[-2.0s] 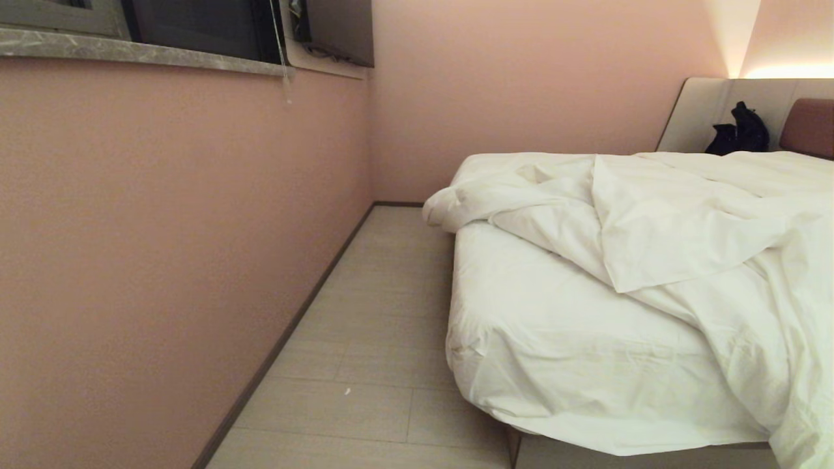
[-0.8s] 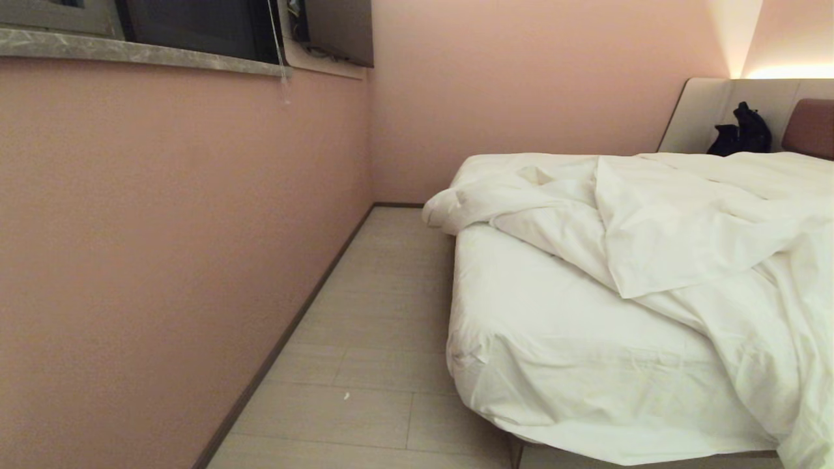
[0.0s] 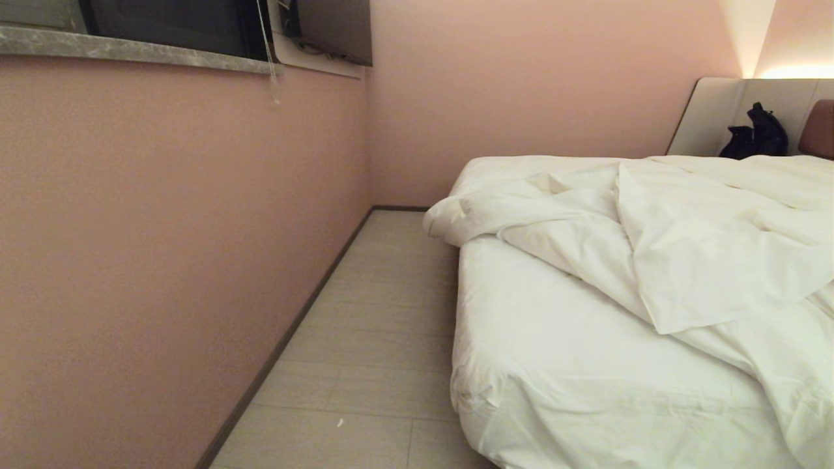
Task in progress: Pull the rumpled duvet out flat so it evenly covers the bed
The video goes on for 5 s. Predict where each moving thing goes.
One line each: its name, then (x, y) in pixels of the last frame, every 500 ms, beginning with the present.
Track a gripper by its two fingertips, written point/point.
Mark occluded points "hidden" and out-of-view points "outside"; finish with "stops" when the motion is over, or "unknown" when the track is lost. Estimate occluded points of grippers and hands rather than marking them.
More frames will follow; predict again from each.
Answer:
white duvet: (700, 251) (695, 253) (680, 261) (663, 269) (648, 276) (628, 285) (627, 285) (629, 285) stops

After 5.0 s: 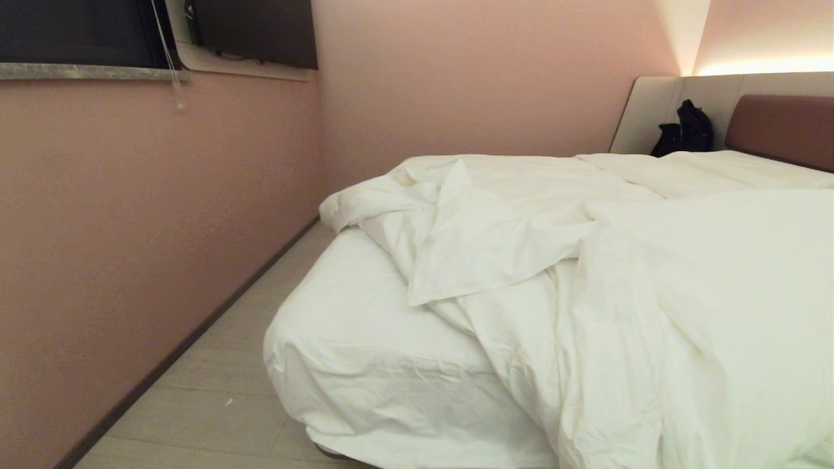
robot's left gripper: outside outside outside outside outside outside outside (133, 289)/(134, 288) (282, 249)/(282, 248) (345, 263)/(345, 262) (356, 278)/(356, 278)

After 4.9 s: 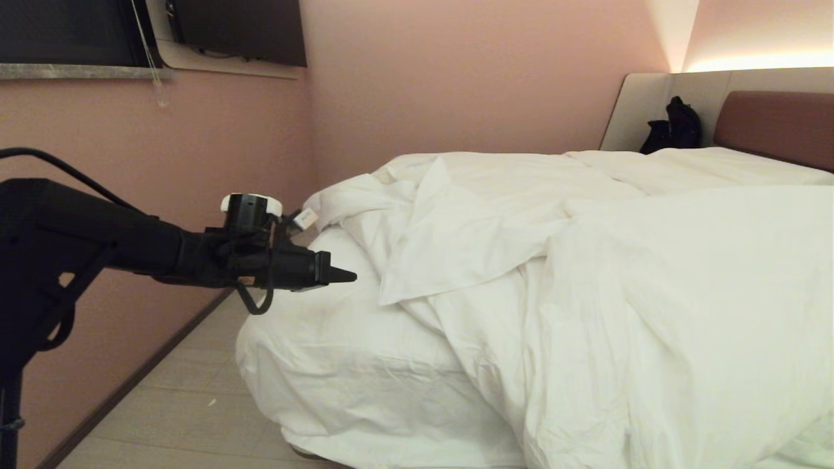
robot's left gripper: (355, 276)/(356, 275) (365, 274)/(366, 274) (382, 274)/(386, 275) (388, 268)/(408, 283) (392, 266)/(419, 286) (394, 246)/(425, 271) (399, 251)/(429, 276) (403, 270)/(434, 293) (408, 277)/(439, 296) (411, 277)/(442, 297) (419, 284)/(433, 292)

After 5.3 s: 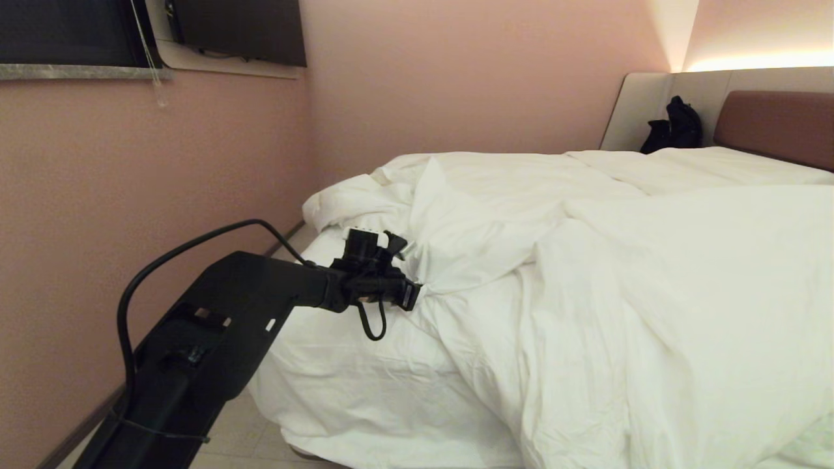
white duvet: (620, 284) (619, 284) (618, 284) (613, 284) (606, 287) (582, 291) (550, 305) (517, 319) (495, 327) stops
robot's left gripper: (425, 285)/(426, 286) (424, 281)/(425, 282) (412, 263)/(414, 264) (377, 234)/(379, 234) (320, 216)/(322, 217) (222, 224)/(225, 225) (117, 259)/(121, 259) (11, 301)/(16, 301) outside outside outside

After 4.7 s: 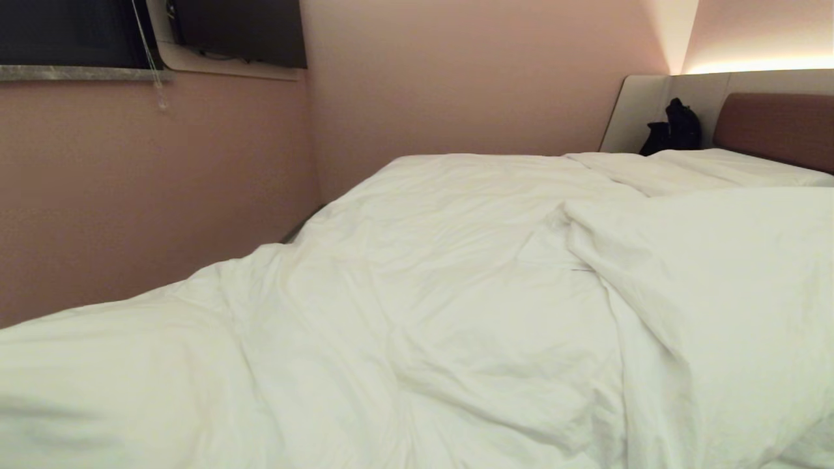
white duvet: (490, 326) (493, 326) (495, 326) (506, 325) (528, 321) (537, 319) stops
robot's left gripper: outside outside outside outside outside outside/(1, 288) outside outside outside outside outside

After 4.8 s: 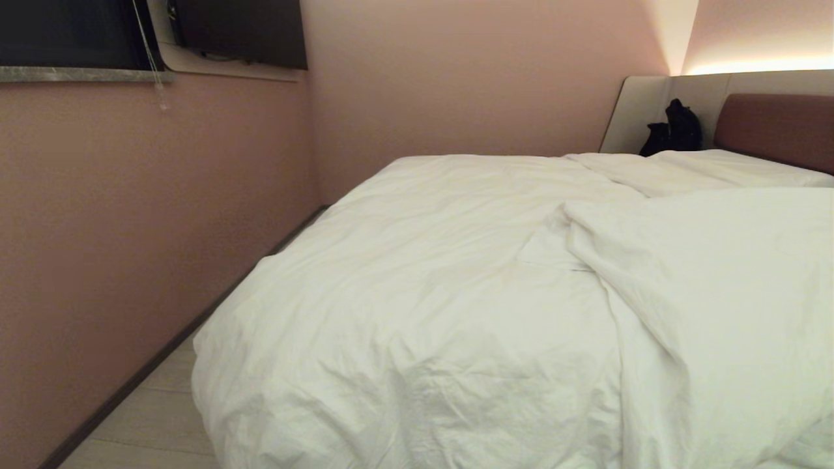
white duvet: (537, 319) (537, 319) (537, 319) (536, 317) (522, 308) (517, 305) (498, 306) (468, 307) (433, 308) (393, 310) (354, 312)

